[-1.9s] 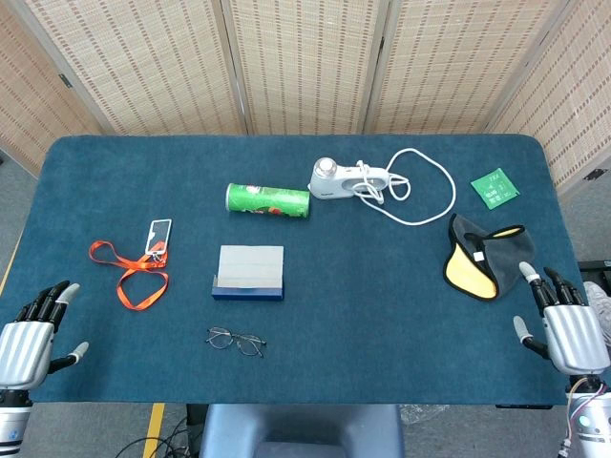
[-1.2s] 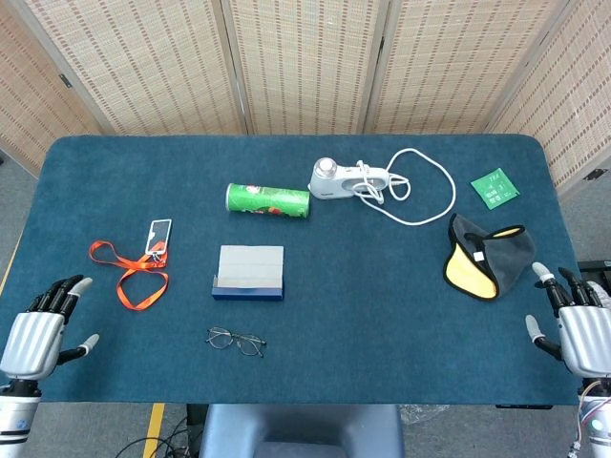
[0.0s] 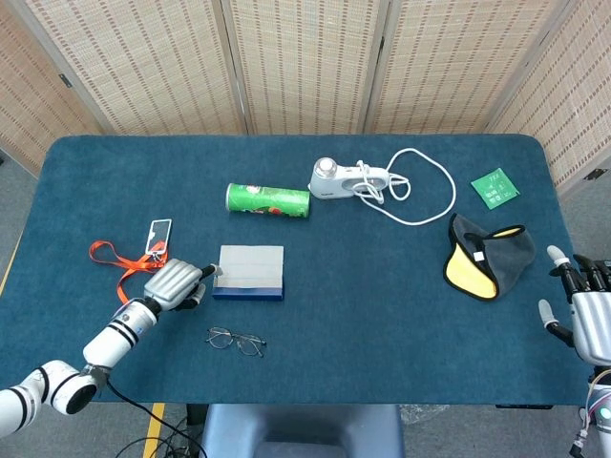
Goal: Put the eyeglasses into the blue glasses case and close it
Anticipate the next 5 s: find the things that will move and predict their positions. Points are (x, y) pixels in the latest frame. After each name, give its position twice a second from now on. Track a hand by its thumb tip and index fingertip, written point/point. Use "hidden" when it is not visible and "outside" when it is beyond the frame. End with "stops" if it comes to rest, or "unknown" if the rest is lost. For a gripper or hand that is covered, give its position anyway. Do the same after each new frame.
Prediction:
blue glasses case: (249, 273) (253, 281) (255, 284) (256, 286) (238, 278) (212, 270) (212, 270) (220, 275) (233, 281) (232, 281) (228, 286)
left robot hand: (201, 288)/(219, 271) (221, 313)/(235, 299) (251, 320)/(272, 305) (273, 323)/(297, 309) (256, 294)/(276, 276) (212, 258)/(222, 230) (209, 289)/(224, 267) (222, 306)/(239, 288) (241, 287)/(256, 269) (226, 263)/(243, 238) (212, 278)/(230, 248)
right robot hand: (543, 304)/(552, 250) (548, 304)/(557, 251) (553, 307)/(563, 253) (558, 308)/(568, 255) (556, 307)/(567, 255) (559, 307)/(570, 255) (555, 308)/(565, 255) (556, 310)/(567, 257) (562, 312)/(575, 258) (559, 310)/(571, 257) (558, 308)/(568, 256)

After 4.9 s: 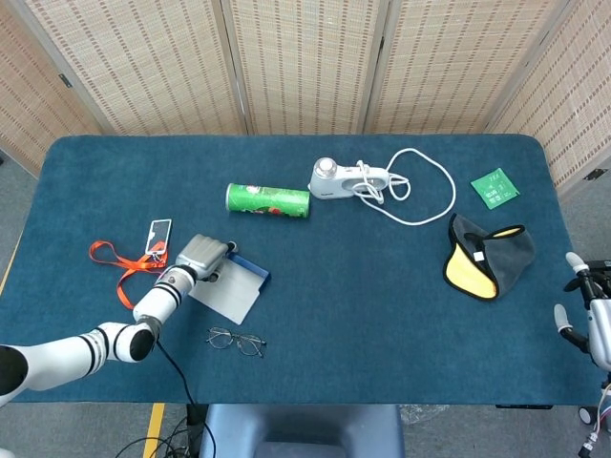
blue glasses case: (229, 283) (222, 295) (219, 289) (215, 282) (211, 277) stops
left robot hand: (216, 277)/(234, 246) (199, 284)/(217, 253) (205, 276)/(221, 243) (205, 268)/(219, 230) (204, 266)/(217, 221) (212, 279)/(224, 238) (214, 322)/(230, 289) (230, 347)/(247, 317) (234, 349)/(247, 326) (236, 345)/(246, 328) (238, 340)/(245, 327)

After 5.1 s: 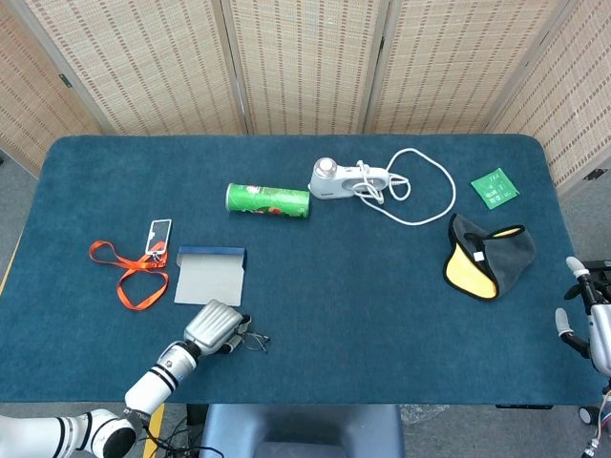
thin-framed eyeglasses: (240, 337) (224, 304) (212, 281) (210, 273) (210, 271) (210, 269) (211, 264) stops
left robot hand: (238, 339)/(244, 325) (222, 306)/(227, 293) (210, 282)/(216, 268) (205, 277)/(213, 255) (200, 278)/(213, 242) (199, 280)/(216, 233) (201, 278)/(217, 227) (206, 274)/(218, 226) (207, 294)/(221, 248) (208, 303)/(225, 259) (195, 306)/(210, 259)

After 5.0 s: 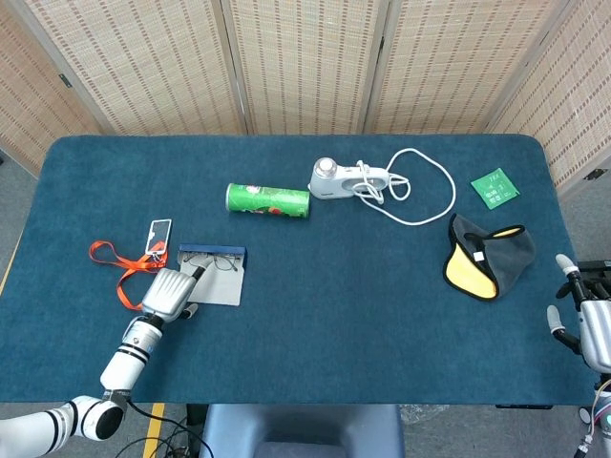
blue glasses case: (211, 275) (211, 275) (211, 275) (211, 275) (211, 275) (211, 274) (212, 271) (216, 262) (219, 256) (220, 253) (214, 257)
thin-framed eyeglasses: (210, 261) (210, 261) (210, 261) (210, 261) (210, 261) (211, 261) (213, 258) (219, 249) (221, 247) (220, 248) (214, 251)
left robot hand: (195, 306)/(210, 259) (186, 304)/(202, 256) (185, 304)/(199, 260) (187, 304)/(199, 260) (187, 304)/(200, 260) (188, 304)/(200, 257) (189, 301)/(200, 250) (192, 287)/(201, 238) (200, 276)/(205, 235) (211, 275)/(213, 253) (205, 279)/(205, 264)

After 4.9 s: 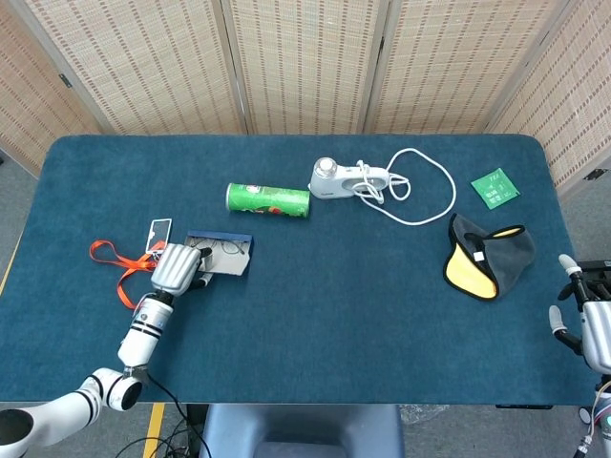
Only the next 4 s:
blue glasses case: (217, 253) (201, 276) (196, 271) (191, 260) (188, 254) (188, 254) (192, 257) (197, 259) (200, 261)
thin-framed eyeglasses: (218, 246) (201, 272) (197, 270) hidden hidden hidden hidden hidden hidden
left robot hand: (209, 275)/(209, 260) (186, 298)/(188, 280) (184, 288)/(189, 268) (181, 264)/(184, 242) (177, 253)/(182, 219) (182, 270)/(191, 230) (192, 273)/(199, 239) (174, 271)/(172, 228) (159, 270)/(151, 220)
right robot hand: (554, 309)/(563, 258) (550, 310)/(559, 259) (552, 312)/(560, 260) (555, 314)/(564, 262) (556, 314)/(566, 262) (554, 313)/(564, 261) (557, 314)/(568, 262) (545, 310)/(553, 259) (537, 307)/(541, 256)

